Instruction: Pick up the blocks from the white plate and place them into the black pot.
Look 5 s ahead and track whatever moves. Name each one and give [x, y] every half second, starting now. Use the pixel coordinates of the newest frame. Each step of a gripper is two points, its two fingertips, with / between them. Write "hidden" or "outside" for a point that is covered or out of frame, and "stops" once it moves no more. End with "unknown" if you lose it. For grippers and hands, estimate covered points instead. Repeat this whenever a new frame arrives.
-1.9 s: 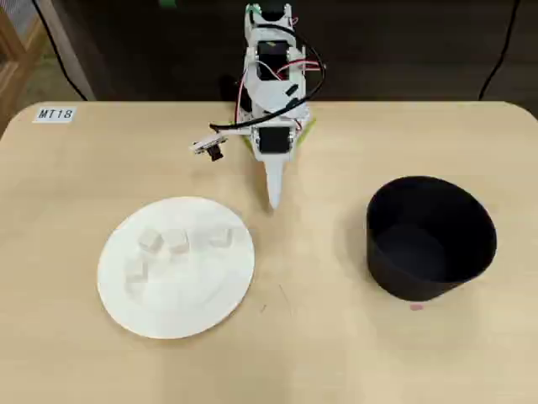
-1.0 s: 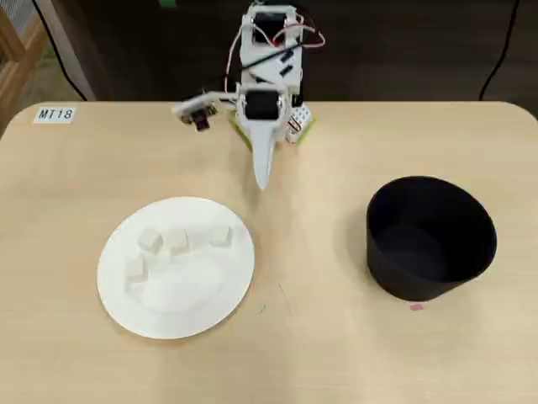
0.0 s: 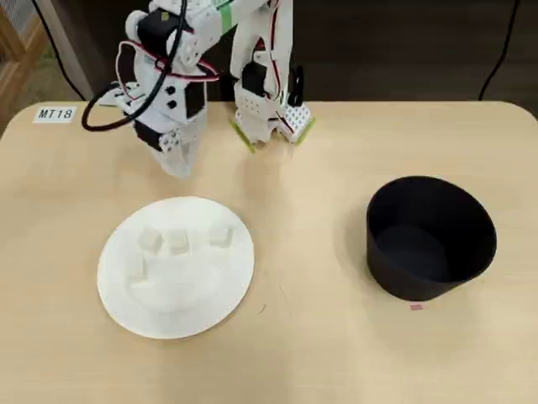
white cube: [150, 241] [150, 241] [150, 241] [151, 240] [153, 238] [155, 236] [134, 227] [271, 191] [437, 172] [429, 201] [405, 268]
gripper: [182, 176]/[182, 176] [161, 192]/[157, 195] [167, 205]/[136, 230] [161, 217]/[127, 246] [167, 222]/[136, 253] [165, 231]/[141, 255] [152, 237]/[142, 245] [208, 203]/[201, 204] [439, 175]/[445, 176] [432, 205]/[437, 208] [415, 206]/[425, 210]

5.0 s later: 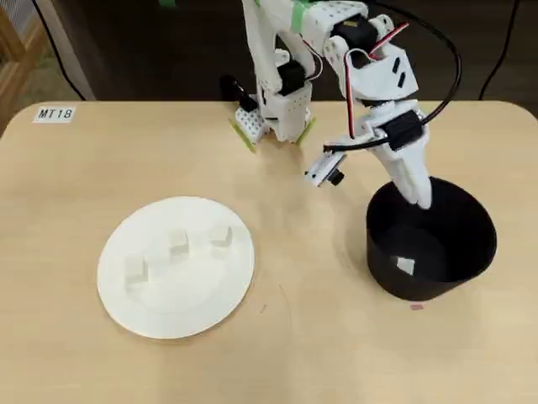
white cube: [136, 269] [136, 269] [136, 269] [136, 269] [136, 269] [136, 269] [136, 269] [131, 271] [149, 281] [248, 211] [433, 175]
gripper: [415, 206]/[425, 210] [253, 230]/[253, 230] [169, 228]/[169, 228] [138, 244]/[129, 245] [149, 255]/[115, 258] [146, 267]/[112, 271] [152, 263]/[119, 267] [151, 267]/[137, 269] [97, 302]/[79, 308] [251, 218]/[250, 222] [462, 180]/[479, 180]

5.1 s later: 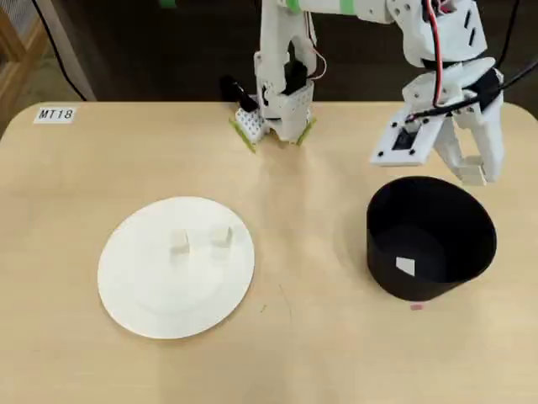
white cube: [472, 173] [446, 205] [441, 249] [440, 258] stops
white cube: [178, 242] [178, 242] [178, 242] [178, 242] [178, 242] [178, 242] [178, 242] [179, 242] [183, 244] [152, 266] [346, 178]
gripper: [469, 182]/[487, 182] [442, 212]/[457, 214] [420, 219]/[443, 226] [325, 234]/[325, 234] [208, 208]/[208, 208] [181, 213]/[173, 213] [189, 214]/[157, 222] [199, 224]/[164, 238] [187, 239]/[174, 244] [153, 265]/[140, 269] [335, 188]/[338, 185]

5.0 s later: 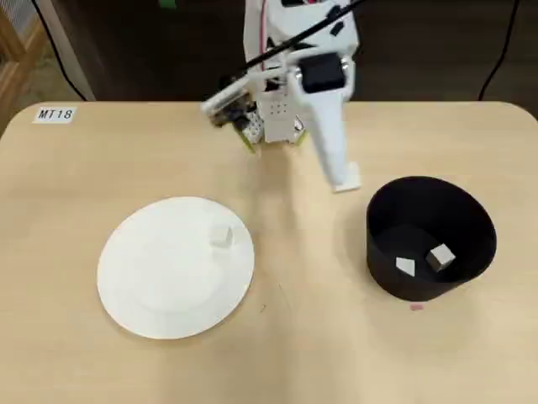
white cube: [440, 258] [440, 258] [440, 258] [402, 258] stops
white cube: [346, 178] [431, 171] [441, 194] [423, 237] stops
white cube: [221, 236] [221, 236] [221, 236] [221, 236] [221, 236] [221, 236] [221, 236] [221, 236] [221, 236] [221, 236] [261, 219]
gripper: [335, 188]/[338, 185] [425, 177]/[437, 176] [436, 198]/[452, 200] [422, 206]/[426, 206] [297, 215]/[297, 215] [238, 185]/[238, 185] [230, 191]/[230, 192] [229, 200]/[224, 233] [229, 209]/[226, 243] [219, 221]/[215, 254] [218, 229]/[216, 248]

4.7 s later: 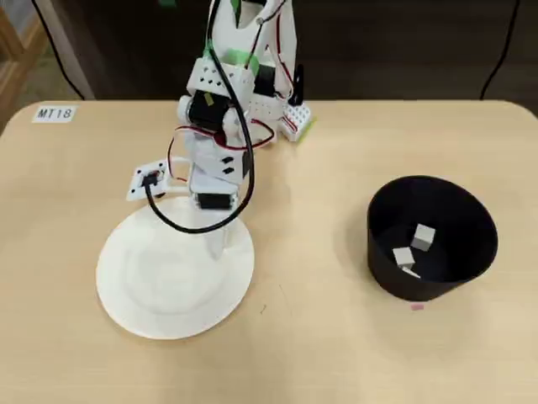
white cube: [221, 236] [288, 208] [354, 181] [421, 154] [434, 182] [436, 225] [437, 260] [430, 257] stops
gripper: [221, 223]/[217, 253] [215, 233]/[213, 244] [213, 239]/[213, 243] [412, 161]/[420, 154] [431, 183]/[441, 179] [428, 210]/[441, 208] [398, 216]/[401, 215] [284, 182]/[284, 182] [285, 188]/[285, 188] [279, 199]/[279, 199] [280, 201]/[280, 201]

